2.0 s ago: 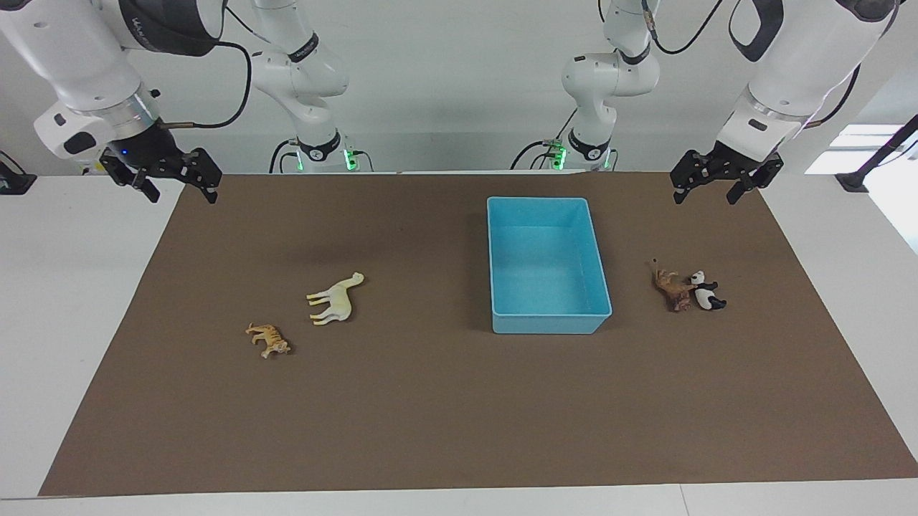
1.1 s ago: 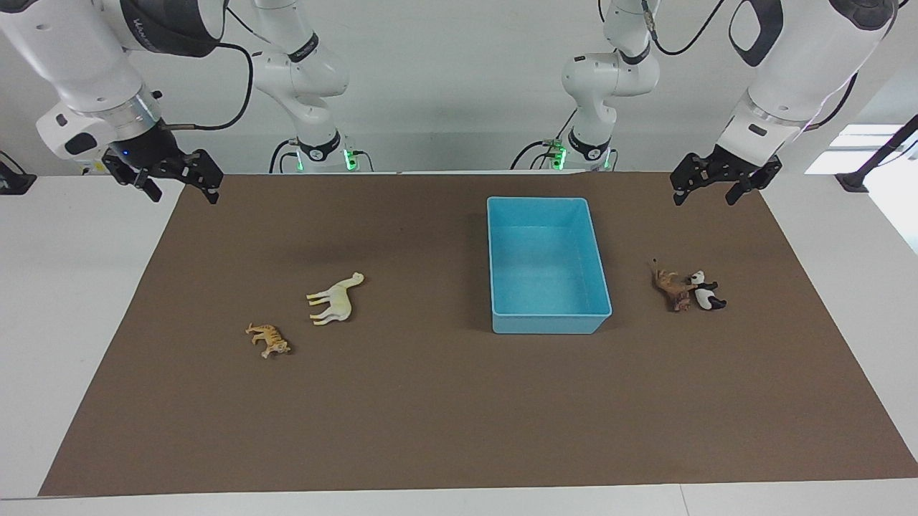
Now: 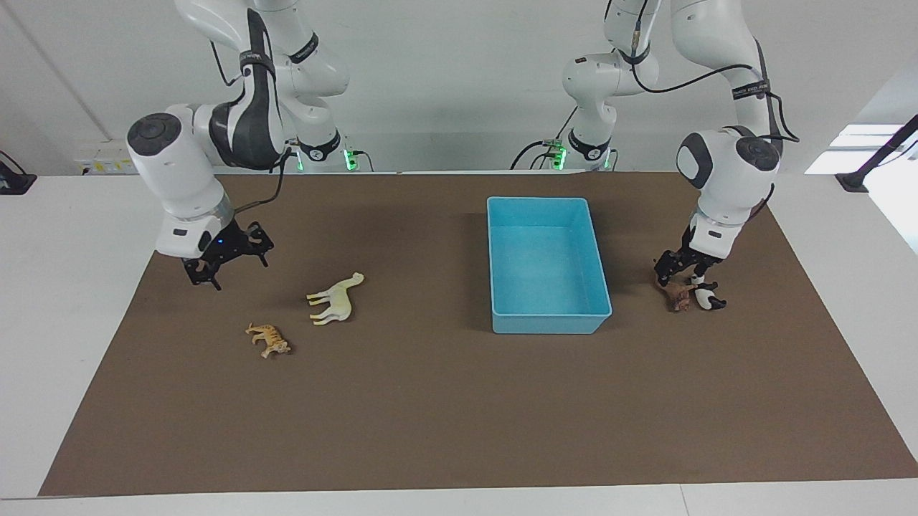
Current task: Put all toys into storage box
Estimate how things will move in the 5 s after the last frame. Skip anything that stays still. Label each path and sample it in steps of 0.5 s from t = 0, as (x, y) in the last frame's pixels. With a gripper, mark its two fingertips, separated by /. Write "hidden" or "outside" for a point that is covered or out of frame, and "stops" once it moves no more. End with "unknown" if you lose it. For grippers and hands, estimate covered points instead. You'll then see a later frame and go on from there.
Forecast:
orange toy tiger: (270, 340) (270, 340) (270, 340) (272, 339) (272, 337) (261, 332) (281, 289) (443, 233) (513, 244) (516, 281) (509, 286)
brown toy lion: (673, 290) (676, 293) (677, 294) (680, 298) (674, 296) (608, 281) (546, 265) (531, 257) stops
robot's left gripper: (666, 291)/(697, 281) (662, 298)/(692, 286) (660, 298)/(683, 290) (672, 299)/(684, 294) (667, 297)/(679, 291) (573, 274)/(585, 267) (588, 267)/(624, 251) (719, 275)/(762, 271) (702, 284)/(742, 282) (693, 284)/(730, 282) (687, 290)/(719, 288)
robot's right gripper: (236, 308)/(275, 283) (251, 335)/(285, 309) (255, 345)/(288, 318) (263, 344)/(289, 321) (267, 339)/(281, 328) (249, 324)/(265, 312) (300, 267)/(318, 258) (450, 215)/(468, 211) (523, 247)/(539, 245) (505, 245)/(544, 243) (375, 277)/(421, 272)

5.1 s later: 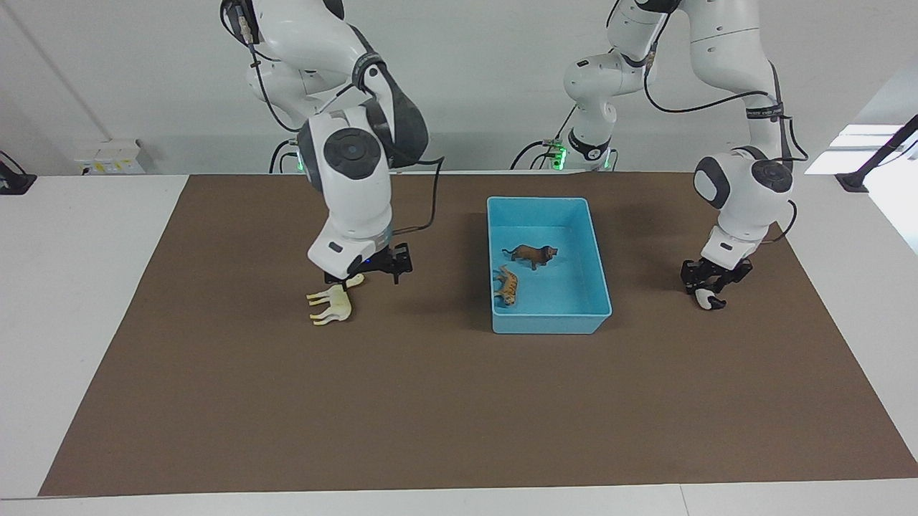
cream toy horse: (336, 300) (336, 300) (336, 300) (338, 302) (339, 302) (344, 292) (430, 256) (514, 257) (537, 265) (538, 274) (538, 274)
toy panda: (706, 292) (703, 290) (593, 260) (539, 280) stops
robot's left gripper: (689, 291)/(719, 289) (689, 293)/(711, 289) (577, 262)/(598, 253) (570, 261)/(605, 243) (637, 203)/(679, 191) (669, 192)/(713, 187) (661, 199)/(705, 195) (661, 199)/(706, 195) (658, 199)/(703, 195) (662, 204)/(708, 201) (663, 204)/(708, 201)
robot's right gripper: (351, 286)/(398, 280) (315, 302)/(357, 292) (303, 313)/(343, 301) (327, 313)/(366, 302) (330, 318)/(360, 309) (351, 298)/(352, 298) (453, 258)/(453, 258) (530, 273)/(530, 273) (521, 262)/(548, 261) (453, 244)/(501, 244) (259, 275)/(316, 270)

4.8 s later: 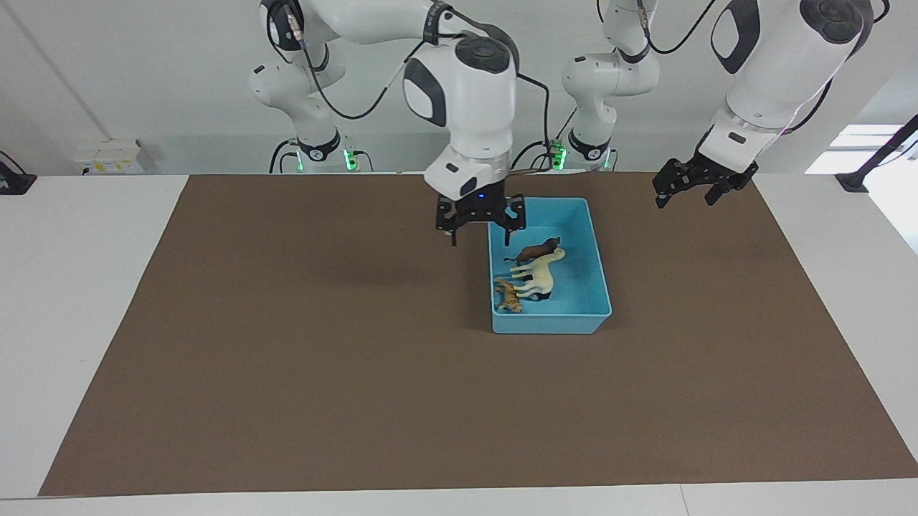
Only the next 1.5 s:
robot's right gripper: (309, 268)/(365, 262) (206, 254)/(262, 254) (183, 211)/(235, 215) (176, 198)/(227, 202)

